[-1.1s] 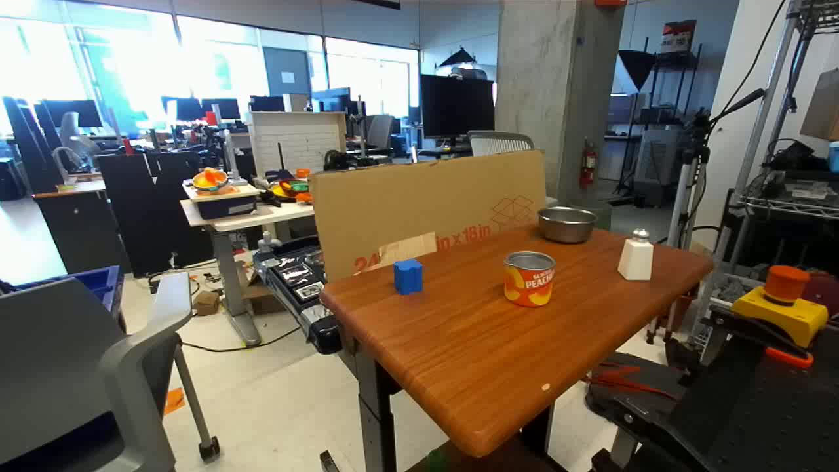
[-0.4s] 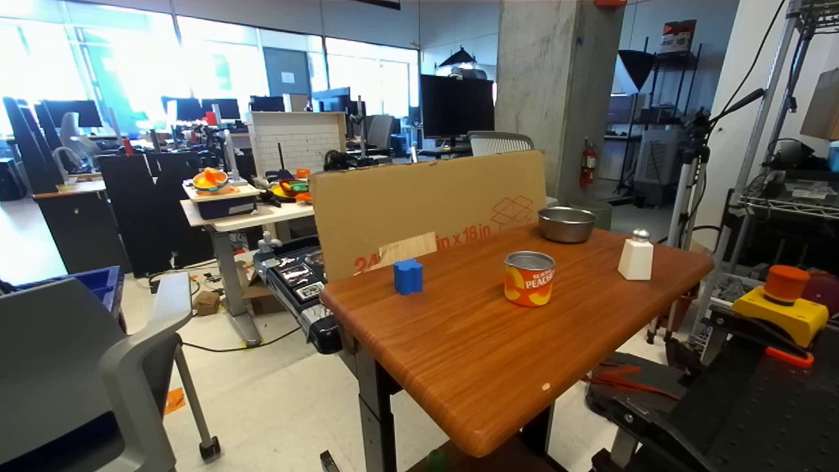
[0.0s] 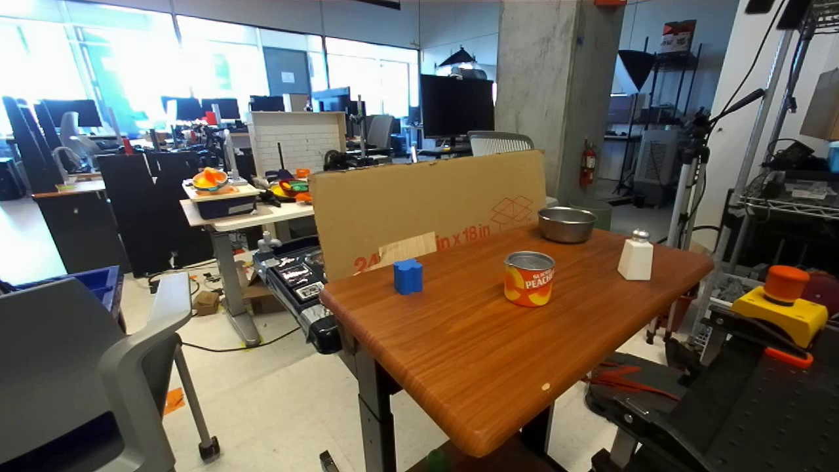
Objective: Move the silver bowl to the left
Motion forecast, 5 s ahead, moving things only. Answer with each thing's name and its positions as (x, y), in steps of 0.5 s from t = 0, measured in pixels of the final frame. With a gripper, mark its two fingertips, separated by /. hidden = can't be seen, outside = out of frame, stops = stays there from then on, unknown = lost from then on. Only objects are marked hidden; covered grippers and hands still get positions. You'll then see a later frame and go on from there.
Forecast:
silver bowl: (566, 224) (566, 224) (566, 224) (569, 224) (571, 224) (574, 223) (589, 206) (556, 208) (523, 210) (523, 235) (528, 243)
gripper: (788, 30)/(759, 16) (675, 117)/(640, 114) (609, 162)/(574, 165) (582, 193)/(548, 200) (576, 220)/(549, 230) (564, 228)/(555, 232) (570, 205)/(568, 206) (535, 180)/(533, 181) (506, 208)/(504, 209) (510, 237)/(508, 238) (518, 244)/(513, 249)

